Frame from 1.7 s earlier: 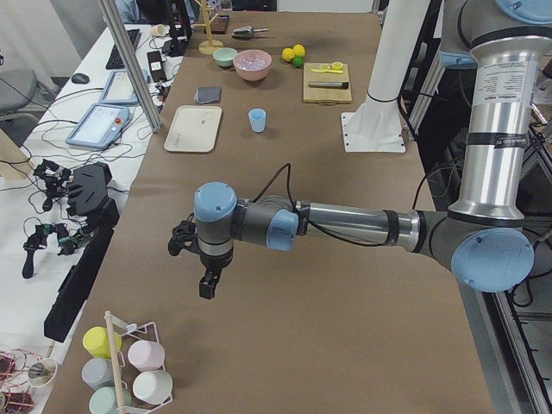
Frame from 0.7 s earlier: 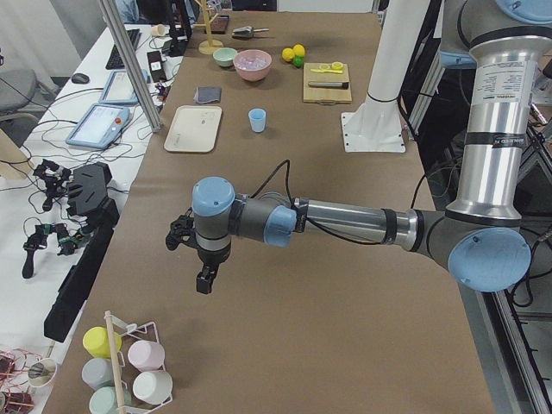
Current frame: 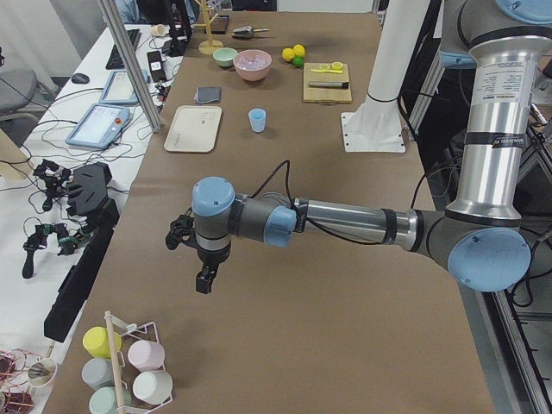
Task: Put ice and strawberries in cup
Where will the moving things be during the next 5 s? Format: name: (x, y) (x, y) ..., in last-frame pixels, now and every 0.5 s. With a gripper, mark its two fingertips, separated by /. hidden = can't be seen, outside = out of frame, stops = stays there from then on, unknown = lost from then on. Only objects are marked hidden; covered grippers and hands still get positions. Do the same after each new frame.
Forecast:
robot's right gripper: (264, 10)/(264, 3) (264, 10)/(264, 3) (264, 10)/(263, 3) (266, 11)/(266, 4) (267, 11)/(266, 4) (267, 12)/(266, 5) (267, 13)/(266, 6) (262, 15)/(261, 8) (251, 28)/(251, 21) (248, 44)/(248, 38) (249, 55)/(248, 49)

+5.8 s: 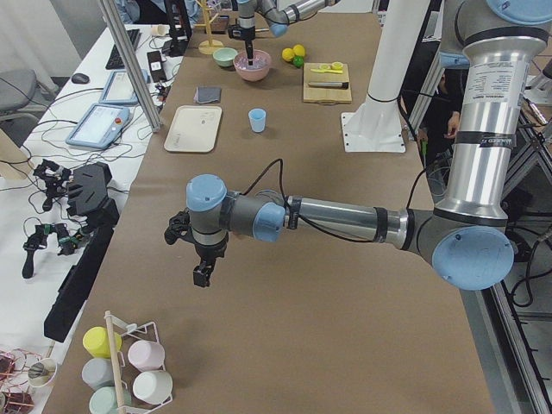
clear ice cube: hidden hidden hidden hidden hidden hidden hidden (245, 60) (247, 72) (250, 87) (253, 98)
robot's left gripper: (206, 285)/(220, 258) (202, 284)/(216, 258) (201, 284)/(215, 258) (200, 283)/(214, 257) (198, 282)/(213, 256) (197, 281)/(212, 255) (197, 280)/(212, 255) (196, 279)/(211, 254) (195, 278)/(210, 253) (194, 277)/(209, 252) (190, 272)/(206, 247)
robot's right gripper: (249, 69)/(247, 62) (250, 71)/(249, 65) (250, 72)/(249, 65) (251, 73)/(249, 66) (252, 74)/(251, 70) (251, 73)/(251, 71) (249, 69)/(249, 67) (245, 65)/(244, 63) (239, 71)/(239, 70) (244, 90)/(244, 88) (251, 104)/(251, 102)

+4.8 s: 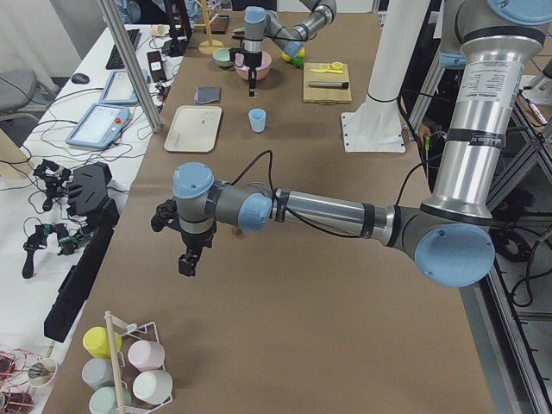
robot's left gripper: (192, 274)/(207, 249) (189, 272)/(205, 247) (189, 272)/(205, 247) (189, 274)/(205, 249) (189, 276)/(205, 251) (188, 274)/(204, 249) (184, 270)/(201, 245) (182, 267)/(199, 243) stops
robot's right gripper: (249, 100)/(249, 98) (254, 109)/(253, 107) (254, 112)/(253, 109) (254, 114)/(254, 112) (253, 114)/(252, 109) (245, 97)/(246, 90) (243, 69)/(242, 60) (256, 56)/(253, 46) (250, 61)/(247, 51) (246, 68)/(244, 58) (248, 68)/(246, 60)

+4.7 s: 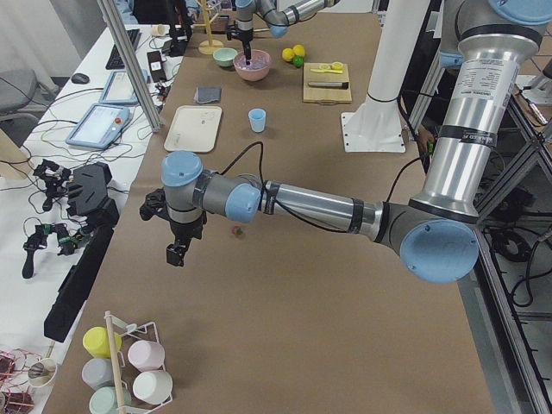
clear ice cube: hidden hidden hidden hidden hidden hidden hidden hidden (246, 58) (241, 79) (245, 91)
robot's right gripper: (246, 68)/(244, 59) (249, 69)/(247, 60) (253, 69)/(252, 60) (256, 73)/(255, 64) (257, 74)/(255, 65) (257, 73)/(256, 66) (256, 71)/(256, 68) (254, 65)/(253, 63) (244, 62)/(244, 60) (240, 81)/(240, 79) (245, 107)/(245, 106)

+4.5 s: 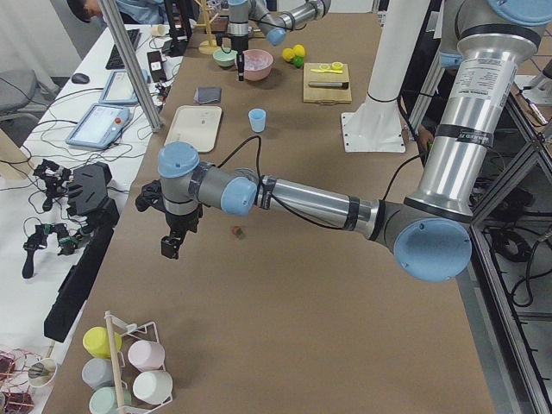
clear ice cube: (241, 80) (245, 92) (250, 104) hidden hidden hidden hidden hidden hidden hidden hidden
robot's right gripper: (240, 84)/(240, 82) (246, 108)/(245, 107) (250, 113)/(250, 111) (251, 114)/(251, 113) (251, 113)/(251, 111) (250, 108)/(250, 102) (236, 85)/(237, 80) (236, 59)/(235, 51) (240, 53)/(236, 44) (241, 54)/(236, 45) (242, 59)/(238, 50)

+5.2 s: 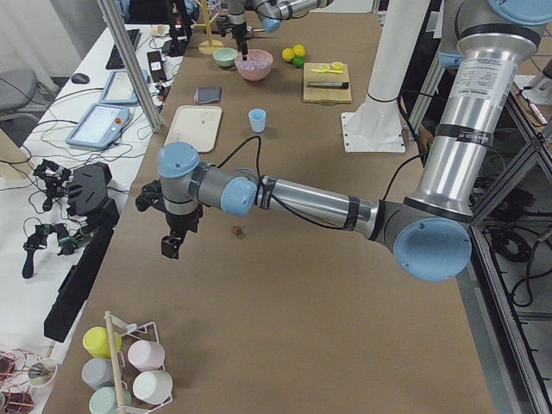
robot's right gripper: (243, 64)/(239, 55) (245, 70)/(241, 62) (247, 72)/(243, 64) (248, 72)/(245, 65) (248, 72)/(246, 67) (250, 71)/(248, 66) (252, 73)/(250, 68) (253, 73)/(251, 68) (253, 73)/(252, 69) (253, 71)/(252, 69) (255, 62)/(255, 60)

